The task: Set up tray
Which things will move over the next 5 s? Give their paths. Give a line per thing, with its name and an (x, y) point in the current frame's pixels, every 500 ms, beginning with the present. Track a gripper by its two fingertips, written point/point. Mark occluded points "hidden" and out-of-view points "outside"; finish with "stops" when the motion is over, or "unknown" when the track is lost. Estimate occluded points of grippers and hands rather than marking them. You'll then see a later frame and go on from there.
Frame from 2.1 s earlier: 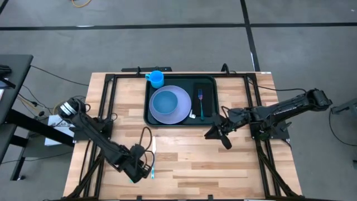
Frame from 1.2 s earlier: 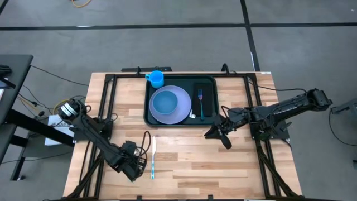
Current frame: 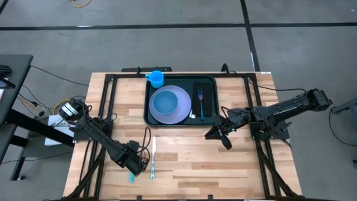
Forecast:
robot's left gripper: (131, 160)/(136, 162) (130, 161)/(135, 163) (133, 161)/(135, 162) (135, 162)/(136, 163) (148, 150)/(149, 150) (174, 130)/(175, 131) (173, 117)/(174, 118) (174, 117)/(175, 118) (175, 116)/(176, 117) (182, 118)/(182, 119) (182, 118)/(183, 119)
robot's right gripper: (205, 139)/(205, 137) (205, 139)/(205, 137) (205, 139)/(205, 137) (205, 138)/(204, 137) (197, 137)/(196, 135) (197, 144)/(196, 142) (192, 139)/(191, 136) (187, 122)/(187, 116) (178, 121)/(179, 114) (178, 115)/(179, 109) (178, 114)/(179, 111)

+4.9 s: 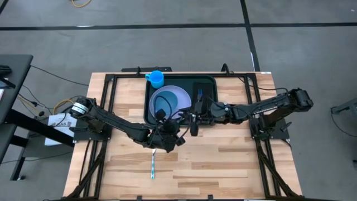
spoon with teal handle: hidden hidden hidden hidden (180, 123) (180, 123) hidden (189, 116) (202, 107) (204, 103) (201, 100)
robot's left gripper: (182, 118)/(183, 119) (182, 118)/(182, 119) (182, 119)/(182, 120) (180, 121)/(181, 122) (181, 119)/(181, 121) (181, 120)/(182, 121) (182, 121)/(182, 122) (182, 127)/(184, 131) (164, 114)/(168, 118) (179, 139)/(179, 145) (180, 125)/(180, 131)
robot's right gripper: (178, 114)/(179, 111) (179, 113)/(179, 113) (182, 112)/(182, 112) (191, 109)/(191, 109) (194, 117)/(195, 115) (189, 118)/(191, 110) (188, 115)/(188, 115) (195, 111)/(195, 111) (208, 97)/(208, 96) (208, 95)/(208, 95) (202, 89)/(202, 89)

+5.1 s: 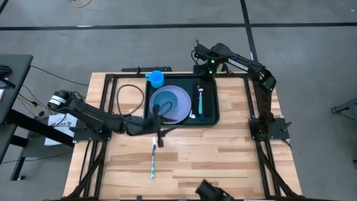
robot's left gripper: (178, 122)/(178, 128) (171, 117)/(172, 123) stops
robot's right gripper: (201, 88)/(201, 88) (199, 88)/(199, 88) (200, 87)/(200, 87) (195, 86)/(195, 86) (196, 87)/(196, 87) (196, 90)/(196, 90) (195, 90)/(195, 89) (194, 89)/(194, 88) (195, 88)/(195, 87) stops

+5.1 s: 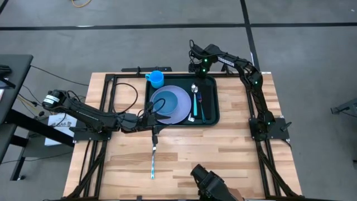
robot's left gripper: (171, 118)/(172, 123) (171, 118)/(172, 123) (171, 118)/(172, 123) (169, 118)/(170, 123) (165, 128)/(166, 133) (167, 137)/(168, 142) (158, 144)/(159, 149) (162, 156)/(164, 161) (150, 154)/(155, 157) stops
robot's right gripper: (195, 86)/(195, 85) (195, 86)/(195, 85) (196, 86)/(196, 85) (197, 86)/(197, 85) (216, 117)/(215, 116) (216, 129)/(216, 129) (213, 127)/(213, 127) (210, 138)/(210, 137) stops

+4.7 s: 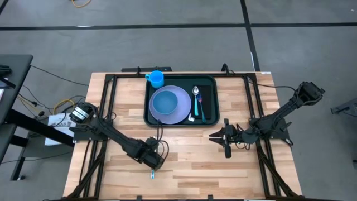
knife with teal handle: (153, 157) (153, 157) (153, 157) (151, 157) (158, 159) (164, 156) (171, 148) (179, 136) (182, 131) (185, 130) (186, 130)
robot's left gripper: (151, 154)/(156, 157) (151, 154)/(155, 158) (151, 156)/(155, 160) (152, 157)/(154, 158) (158, 158)/(158, 158) (163, 157)/(163, 158) (178, 145)/(179, 146) (191, 126)/(191, 126) (189, 124)/(189, 124) (193, 125)/(193, 125) (193, 124)/(193, 125)
robot's right gripper: (209, 139)/(209, 136) (209, 140)/(209, 137) (209, 140)/(209, 137) (209, 141)/(209, 138) (209, 141)/(209, 138) (209, 141)/(209, 138) (209, 140)/(208, 138) (209, 140)/(208, 137) (208, 138)/(209, 130) (207, 130)/(208, 121) (201, 126)/(202, 118)

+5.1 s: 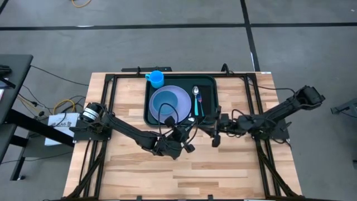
knife with teal handle: (186, 130) (186, 130) (189, 130) (192, 130) (197, 127) (209, 116) (209, 108) (208, 105) (206, 102) (207, 100) (208, 99)
robot's left gripper: (193, 124)/(193, 125) (192, 124)/(192, 124) (192, 124)/(192, 125) (194, 129)/(195, 129) (198, 136)/(199, 139) (194, 136)/(196, 141) (190, 158)/(188, 165) (178, 139)/(177, 146) (160, 124)/(160, 129) stops
robot's right gripper: (197, 126)/(198, 118) (193, 122)/(194, 117) (194, 120)/(194, 119) (194, 122)/(194, 122) (202, 120)/(202, 120) (206, 110)/(206, 110) (207, 96)/(207, 96) (203, 93)/(203, 93) (203, 90)/(203, 90) stops

